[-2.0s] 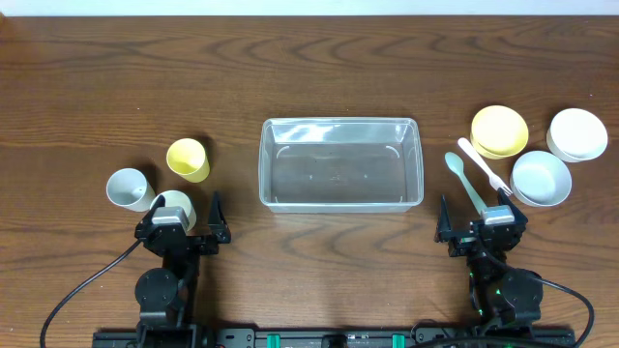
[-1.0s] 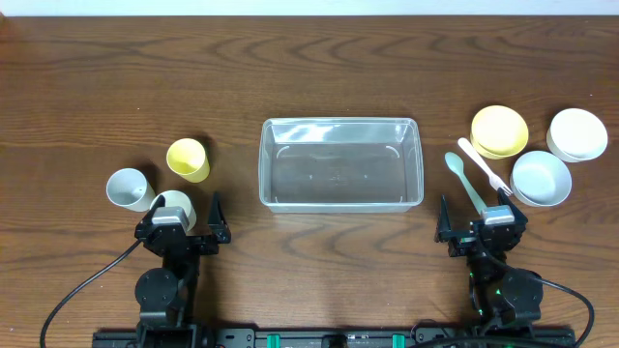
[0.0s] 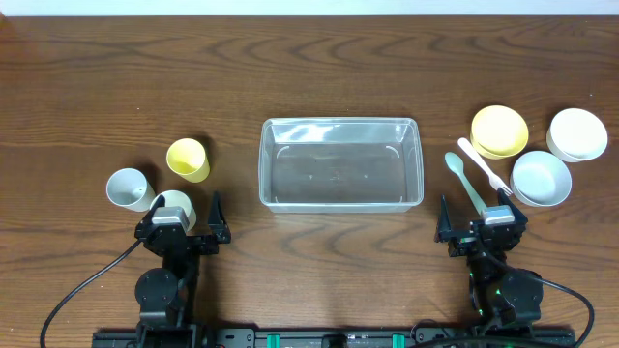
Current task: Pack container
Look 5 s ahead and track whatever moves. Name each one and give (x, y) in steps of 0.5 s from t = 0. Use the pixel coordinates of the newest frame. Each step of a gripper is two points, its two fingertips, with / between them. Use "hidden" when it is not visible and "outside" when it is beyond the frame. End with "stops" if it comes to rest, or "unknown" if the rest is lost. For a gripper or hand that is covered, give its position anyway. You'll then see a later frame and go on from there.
robot's left gripper: (165, 199)/(214, 194) (165, 199)/(214, 194) (165, 199)/(214, 194) (165, 199)/(214, 194) (165, 199)/(214, 194) (165, 199)/(214, 194) (165, 198)/(214, 194) (162, 195)/(213, 191) (147, 189)/(203, 178) (148, 167)/(203, 155) (169, 151)/(217, 142)
robot's right gripper: (441, 197)/(496, 191) (441, 197)/(496, 191) (441, 197)/(496, 191) (441, 197)/(496, 191) (441, 197)/(496, 191) (441, 197)/(496, 191) (441, 197)/(495, 191) (445, 198)/(500, 191) (452, 196)/(510, 191) (451, 205)/(507, 210) (444, 203)/(497, 214)

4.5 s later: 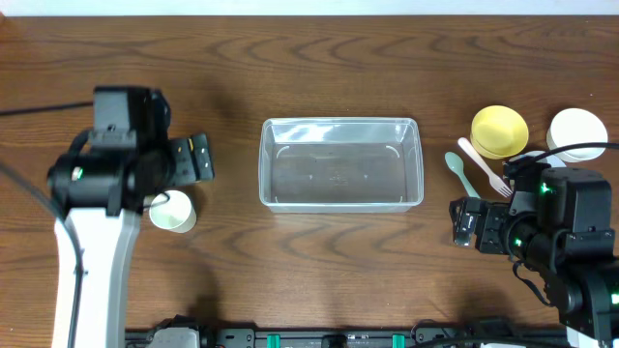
yellow cup: hidden (188, 159) (188, 159) (189, 161) (189, 163) hidden hidden (289, 150) (284, 150) stops
robot's left gripper: (148, 167)/(203, 155) (169, 151)/(217, 142) (180, 161)/(225, 153) (196, 167)/(216, 164) (206, 166)/(207, 166) (225, 135)/(226, 135) (308, 145)/(309, 145) (305, 157)/(306, 157) (282, 148)/(306, 154) (253, 138)/(289, 146) (164, 183)/(205, 173)
robot's right gripper: (451, 205)/(507, 210) (444, 203)/(497, 214) (437, 194)/(489, 205) (437, 195)/(489, 206) (437, 196)/(489, 207) (437, 196)/(489, 207) (437, 197)/(490, 208) (438, 198)/(490, 209) (438, 199)/(490, 210) stops

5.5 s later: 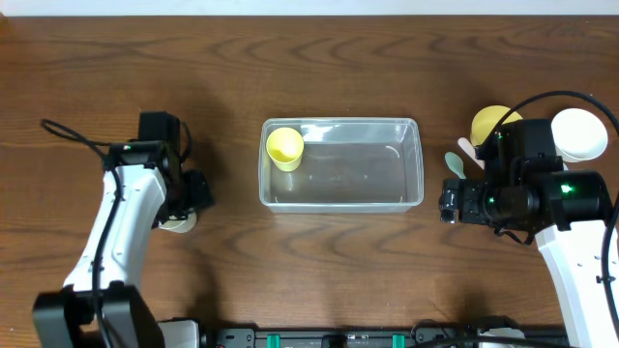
white cup: (173, 211) (175, 212) (179, 204) (192, 179) (252, 182) (286, 185) (281, 187) (276, 189) stops
robot's left gripper: (170, 218)/(203, 204) (186, 219)/(200, 214) (193, 215)/(194, 215) (219, 174)/(220, 174) (292, 179)/(293, 179) (303, 185)/(304, 185) (296, 193)/(297, 193) (284, 190)/(301, 194) (275, 172)/(303, 178) (123, 151)/(168, 135) (121, 194)/(155, 172)

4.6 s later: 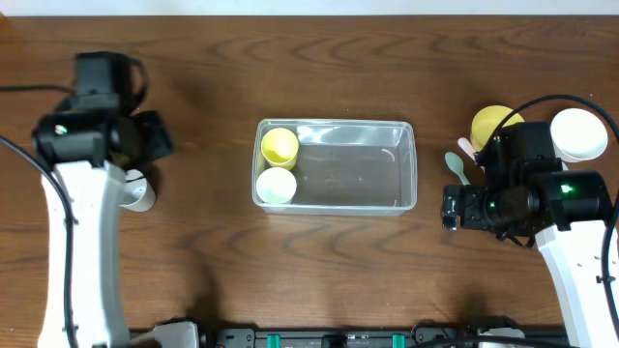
yellow cup: (280, 150) (280, 150) (280, 150) (280, 150) (280, 150) (280, 150) (282, 150) (289, 152) (278, 152) (256, 152) (247, 152)
white cup: (276, 189) (276, 189) (276, 189) (276, 189) (276, 189) (276, 189) (275, 189) (272, 189) (261, 189) (251, 189) (247, 189)
grey cup: (131, 189) (131, 189) (133, 191) (139, 195) (154, 178) hidden (306, 142) (304, 146) (281, 147) (257, 145) (249, 146)
clear plastic container: (335, 166) (335, 166) (335, 166) (335, 166) (335, 166) (335, 166) (334, 166) (330, 165) (317, 164) (308, 163) (304, 162)
robot's left gripper: (110, 164)/(152, 144) (126, 195)/(159, 174) (146, 193)/(155, 187) (151, 193)/(152, 192) (195, 151)/(196, 150) (302, 125)/(303, 125) (322, 144)/(323, 144) (323, 149)/(324, 149) (293, 152)/(294, 152) (267, 145)/(267, 146) (264, 146)/(266, 146)

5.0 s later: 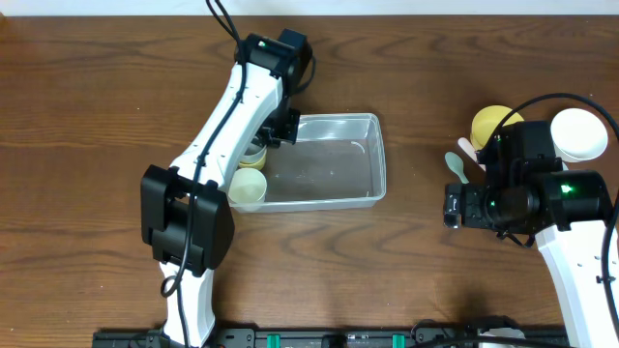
yellow cup: (247, 152) (246, 152) (246, 152) (246, 152) (246, 152) (246, 152) (246, 152) (246, 152) (246, 152) (246, 152) (259, 150)
white cup: (247, 189) (247, 189) (247, 189) (247, 189) (247, 189) (247, 189) (247, 189) (247, 189) (247, 189) (247, 189) (260, 187)
clear plastic container: (304, 162) (304, 162) (304, 162) (304, 162) (304, 162) (304, 162) (304, 162) (304, 162) (304, 162) (304, 162) (317, 161)
yellow bowl: (499, 132) (499, 132) (499, 132) (499, 132) (499, 132) (501, 132) (505, 134) (496, 114) (420, 115) (368, 134) (369, 140)
grey bowl: hidden hidden hidden (541, 179) (541, 179) (541, 179) (541, 179) (546, 191) stops
robot's left gripper: (264, 146)/(266, 146) (248, 142)/(283, 148) (173, 119)/(222, 115) (148, 174)/(198, 162) (167, 200)/(210, 187) (161, 201)/(205, 186) stops
robot's right gripper: (445, 210)/(500, 215) (445, 210)/(500, 215) (444, 191)/(498, 195) (485, 110)/(546, 115) (474, 124)/(523, 128) (468, 141)/(495, 143) (481, 143)/(482, 143) (467, 113)/(467, 113) (370, 119)/(370, 119) (334, 150)/(334, 150) (331, 155)/(331, 155)

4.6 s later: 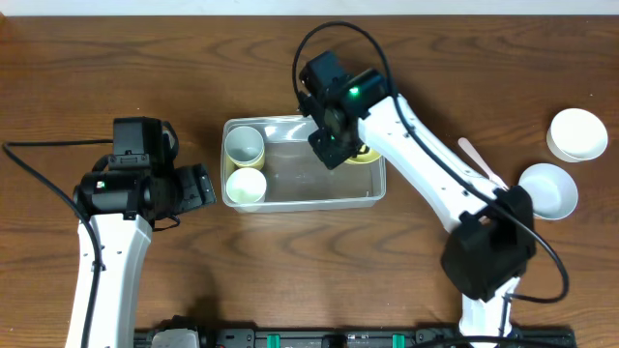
yellow cup: (246, 152) (262, 149) (279, 147) (285, 146) stops
white cup: (247, 189) (263, 186) (279, 183) (285, 182) stops
grey cup: (245, 147) (261, 144) (278, 140) (284, 139) stops
clear plastic container: (304, 162) (320, 160) (337, 158) (343, 158) stops
yellow bowl: (359, 138) (371, 140) (383, 141) (385, 145) (377, 153) stops
grey bowl: (546, 191) (546, 191) (546, 191) (546, 191) (546, 191) (546, 191) (546, 191) (546, 191) (546, 191) (544, 201) (539, 158)
robot's right gripper: (333, 153)/(333, 153) (332, 157)/(332, 157) (362, 152)/(362, 152) (360, 156)/(371, 150) (359, 156)/(372, 150) (444, 94)/(473, 96) (556, 141)/(589, 165) (522, 173)/(550, 195) (511, 187)/(535, 204) (514, 189)/(517, 191) (512, 136)/(512, 136)

